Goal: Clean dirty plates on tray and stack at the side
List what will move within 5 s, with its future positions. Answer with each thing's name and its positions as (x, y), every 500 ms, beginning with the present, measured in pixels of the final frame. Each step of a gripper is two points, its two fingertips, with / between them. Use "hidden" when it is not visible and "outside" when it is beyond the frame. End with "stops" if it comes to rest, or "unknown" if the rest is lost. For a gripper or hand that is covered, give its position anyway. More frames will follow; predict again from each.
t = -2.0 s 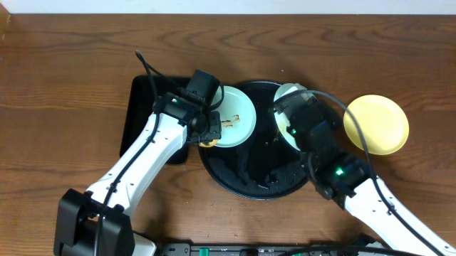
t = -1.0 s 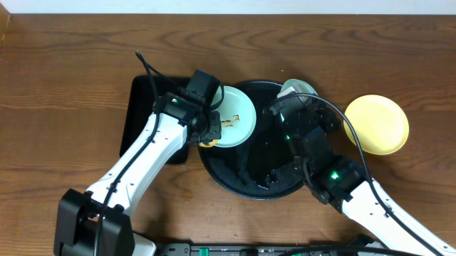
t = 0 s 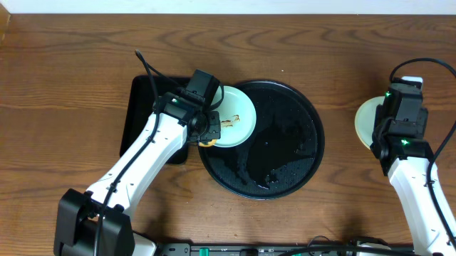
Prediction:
pale green plate: (224, 116) (224, 116) (224, 116) (227, 119) (233, 125) (237, 130) (241, 131) (243, 131) (252, 132) (255, 133) (256, 134)
yellow and green sponge: (208, 135) (194, 129) (173, 121) (161, 118) (160, 120) (160, 122) (160, 122) (160, 122) (160, 122) (168, 124) (166, 133)
robot's left gripper: (205, 132)/(206, 132) (198, 133)/(199, 132) (168, 118)/(169, 117) (153, 115)/(155, 115) (155, 119)/(156, 118) (154, 120)/(156, 120) (154, 120)/(156, 120) (154, 120)/(156, 120) (155, 120)/(156, 120) (165, 123)/(166, 122) (162, 137)/(163, 137)
robot's right gripper: (408, 110)/(409, 110) (337, 101)/(346, 100) (273, 113)/(298, 105) (255, 123)/(272, 119) (252, 127)/(259, 127) (277, 128)/(279, 128) (275, 130)/(285, 130) (271, 135)/(280, 135) (283, 127)/(283, 127) (286, 129)/(286, 129) (287, 130)/(287, 130)

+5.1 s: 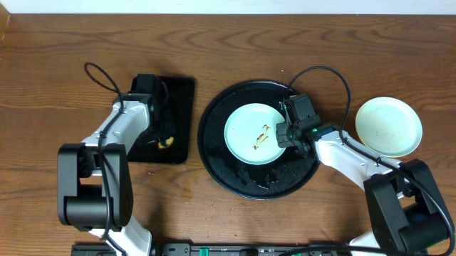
yellow and green sponge: (165, 135) (171, 135) (172, 135) (162, 119) (159, 117) (180, 109) (232, 107) (261, 135) (265, 141) (248, 139) (248, 141)
robot's left gripper: (161, 138)/(162, 137) (166, 137)/(167, 137) (168, 137)/(169, 137) (157, 117)/(158, 117) (152, 115)/(154, 115) (167, 112)/(168, 112) (228, 111)/(229, 111) (258, 137)/(259, 137) (262, 143)/(263, 143) (238, 140)/(239, 140) (248, 147)/(250, 147)

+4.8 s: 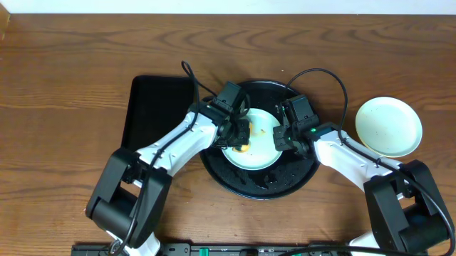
pale green plate: (252, 139) (253, 140) (252, 140) (252, 141) (252, 141) (252, 141) (250, 142) (249, 143) (249, 144) (253, 139) (264, 124)
yellow and green sponge: (243, 137) (255, 147) (239, 136) (258, 137) (266, 137) (253, 135) (227, 134) (211, 133) (194, 131) stops
robot's left gripper: (241, 140)/(242, 140) (254, 151)/(255, 152) (230, 135)/(231, 135) (258, 141)/(259, 141) (266, 138)/(267, 138) (241, 132)/(242, 132) (222, 141)/(223, 141) (210, 133)/(212, 133) (187, 128)/(189, 128) stops
robot's right gripper: (282, 135)/(282, 135) (282, 136)/(282, 136) (282, 136)/(282, 136) (282, 136)/(282, 136) (282, 136)/(282, 136) (282, 136)/(282, 136) (280, 139)/(283, 138) (278, 141)/(283, 140) (278, 139)/(278, 139) (287, 128)/(287, 128) (313, 99)/(313, 99)

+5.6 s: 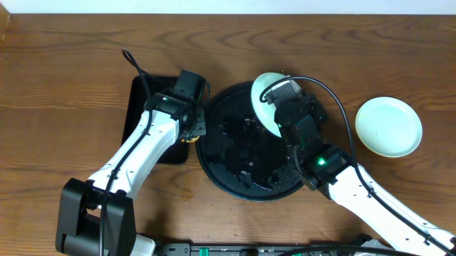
pale green plate: (276, 105) (286, 105) (321, 107) (364, 114) (396, 120) (388, 125) stops
yellow and green sponge: (191, 130) (191, 130) (191, 130) (191, 130) (190, 130) (185, 128) (168, 104) (165, 102) (169, 117) (166, 120) (165, 120)
robot's left gripper: (187, 129)/(189, 128) (187, 129)/(189, 128) (187, 128)/(189, 128) (187, 128)/(189, 128) (187, 128)/(189, 128) (179, 126)/(181, 126) (155, 106)/(157, 106) (157, 104)/(159, 104) (166, 120)/(168, 120) (158, 125)/(170, 125) (152, 115)/(166, 114)
robot's right gripper: (302, 92)/(302, 92) (309, 96)/(309, 96) (364, 93)/(364, 93) (417, 116)/(417, 116) (431, 128)/(432, 130) (381, 119)/(392, 126) (338, 124)/(350, 127) stops

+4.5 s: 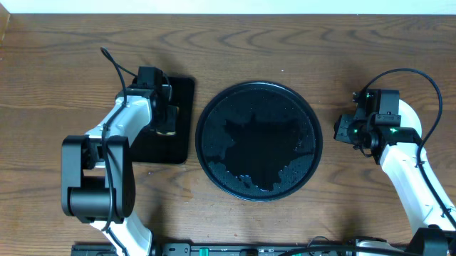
robot's left gripper: (158, 125)/(170, 125) (152, 115)/(166, 114) (159, 127)/(167, 127) (158, 125)/(166, 125) (156, 112)/(169, 111) (160, 118)/(172, 117) (147, 107)/(171, 105) (142, 150)/(169, 144) (136, 153)/(165, 147) (127, 157)/(159, 155) (127, 157)/(159, 155)
robot's right gripper: (336, 126)/(347, 129) (336, 126)/(347, 129) (336, 126)/(347, 129) (336, 127)/(346, 130) (337, 127)/(346, 130) (337, 128)/(346, 130) (335, 127)/(347, 130) (319, 136)/(350, 141) (329, 136)/(365, 139) (337, 143)/(376, 144) (336, 146)/(375, 147)

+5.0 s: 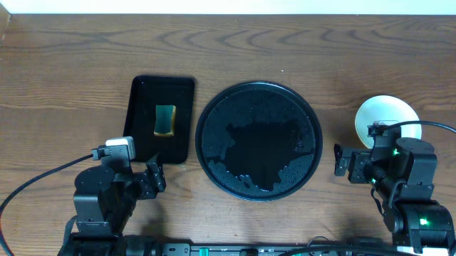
robot's left gripper: (127, 157)/(159, 155) (127, 157)/(159, 155) (128, 158)/(159, 155) (128, 158)/(159, 155) (128, 158)/(159, 155) (128, 158)/(159, 155) (128, 158)/(159, 155) (128, 165)/(159, 163) (133, 146)/(163, 146) stops
robot's right gripper: (336, 146)/(375, 147) (337, 148)/(376, 149) (338, 148)/(380, 144) (335, 142)/(377, 138) (329, 148)/(369, 143) stops

